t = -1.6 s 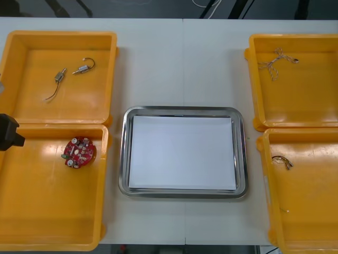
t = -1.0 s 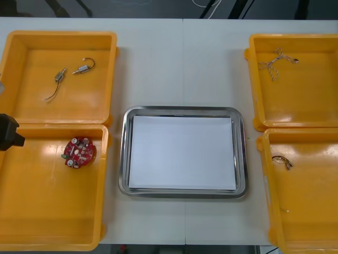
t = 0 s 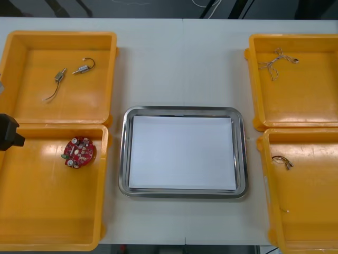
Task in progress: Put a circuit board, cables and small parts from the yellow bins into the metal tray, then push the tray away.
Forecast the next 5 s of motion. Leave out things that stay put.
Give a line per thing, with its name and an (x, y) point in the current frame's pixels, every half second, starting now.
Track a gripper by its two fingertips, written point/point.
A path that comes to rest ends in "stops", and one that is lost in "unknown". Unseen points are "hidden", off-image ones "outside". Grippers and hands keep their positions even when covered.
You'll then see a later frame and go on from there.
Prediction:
robot's right gripper: outside outside outside outside outside outside outside outside outside (330, 149)/outside (308, 160)/(326, 159)

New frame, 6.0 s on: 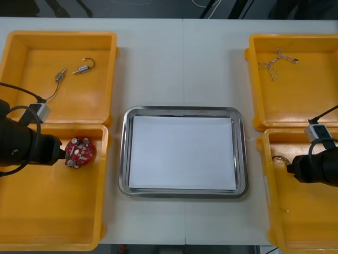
red circuit board: (79, 152) (79, 152) (79, 152) (80, 152) (80, 152) (80, 152) (81, 153) (73, 156) (62, 162) (51, 175) (47, 178)
multicolored wire harness: (279, 177) (279, 177) (279, 177) (279, 177) (279, 176) (286, 170) (297, 170) (311, 179) (322, 188) stops
robot's left gripper: (64, 154)/(46, 154) (70, 162)/(53, 161) (78, 164)/(62, 163) (79, 165)/(63, 164) (79, 164)/(63, 164) (75, 164)/(68, 164) (75, 164)/(71, 164) (70, 169)/(65, 169) (54, 176)/(50, 176) (42, 190)/(37, 190) (39, 191)/(35, 191)
robot's right gripper: (288, 169)/(304, 168) (283, 166)/(299, 165) (280, 167)/(296, 167) (279, 164)/(294, 164) (285, 165)/(286, 165) (298, 161)/(300, 161) (318, 159)/(319, 159) outside outside outside outside

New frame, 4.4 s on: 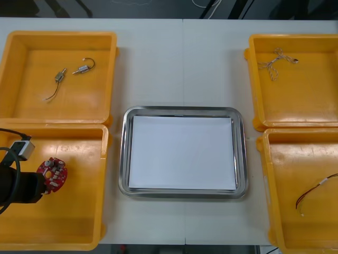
red circuit board: (52, 175) (46, 177) (50, 185) stops
multicolored wire harness: (323, 186) (322, 186) (322, 186) (322, 186) (322, 186) (322, 186) (322, 186) (321, 186) (321, 190) (335, 201) hidden
robot's left gripper: (44, 188)/(40, 188) (39, 190)/(34, 190) (41, 198)/(37, 198) (50, 195)/(33, 195) (44, 195)/(27, 195) (7, 180)/outside (1, 175)/outside (17, 165)/(1, 178) (21, 173)/(7, 189) (33, 176)/(21, 192) (42, 181)/(30, 196)
robot's right gripper: outside outside outside outside (337, 165)/outside (319, 167)/(333, 181) (311, 172)/(323, 185) (313, 176)/(320, 184) (321, 184)/(321, 184) outside outside

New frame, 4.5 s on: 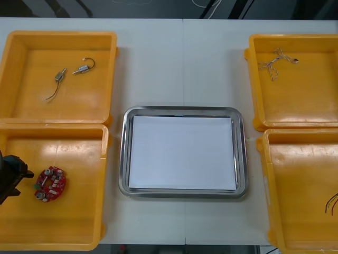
red circuit board: (51, 184) (50, 184) (50, 185) (50, 186) (47, 177) (45, 163) (67, 153) (102, 152) (130, 160) (144, 168) (146, 171)
multicolored wire harness: (335, 201) hidden hidden (311, 158) (292, 155) (288, 153) stops
robot's left gripper: (33, 176)/(21, 192) (42, 181)/(30, 196) (39, 186)/(33, 193) (38, 186)/(36, 188) (32, 175)/(31, 177) (26, 158)/(24, 160) (57, 139)/(54, 140) (93, 135)/(90, 136) (129, 144)/(127, 145) (137, 154)/(135, 154) (139, 156)/(137, 157)
robot's right gripper: outside outside outside (305, 148)/(305, 148) (281, 144)/(281, 144) (277, 144)/(278, 143) stops

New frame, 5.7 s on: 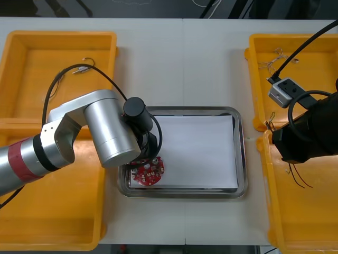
multicolored wire harness: (287, 152) (277, 151) (253, 156) (221, 164) (213, 166) (211, 169) stops
robot's left gripper: (149, 152)/(133, 155) (145, 138)/(127, 143) (104, 120)/(85, 123) (62, 103)/(43, 107) (46, 91)/(27, 92) (49, 80)/(33, 79) (62, 73)/(47, 73) (67, 71)/(52, 70) (67, 74)/(52, 74) (69, 77)/(55, 77) (67, 77)/(63, 77)
robot's right gripper: (278, 143)/(278, 143) (275, 141)/(275, 141) (242, 146)/(242, 146) (211, 163)/(211, 163) (206, 167)/(206, 167) (203, 175)/(203, 175) (203, 176)/(202, 165) (200, 178)/(200, 160) (199, 162)/(201, 143) (225, 134)/(230, 116) (246, 92)/(258, 76)

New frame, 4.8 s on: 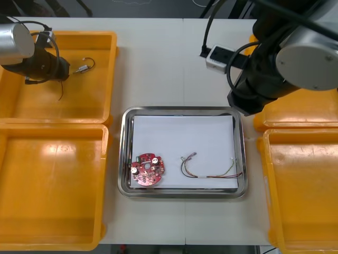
small metal solenoid with lead: (61, 80) (58, 85) (48, 82) (58, 82) (91, 91) (125, 113) (140, 130) (142, 136) stops
twisted white wire bundle: hidden (276, 62) (276, 62) (276, 62) (276, 62) (276, 62) (276, 62) (276, 62) hidden (284, 66) (295, 63)
robot's left gripper: (66, 77)/(62, 77) (65, 82)/(61, 82) (55, 78)/(51, 77) (63, 76)/(58, 75) (96, 82)/(91, 81) (130, 103)/(124, 103) (145, 119)/(141, 118) (148, 127)/(143, 127) (154, 127)/(137, 125) (152, 118)/(134, 118) (122, 94)/(104, 97)
robot's right gripper: (234, 106)/(244, 89) (273, 76)/(289, 65) (290, 71)/(308, 64) (290, 60)/(308, 57) (280, 56)/(296, 55) (276, 65)/(292, 65) (270, 68)/(285, 69) (263, 77)/(277, 78) (270, 78)/(270, 78) (284, 82)/(284, 82) (298, 75)/(298, 75)

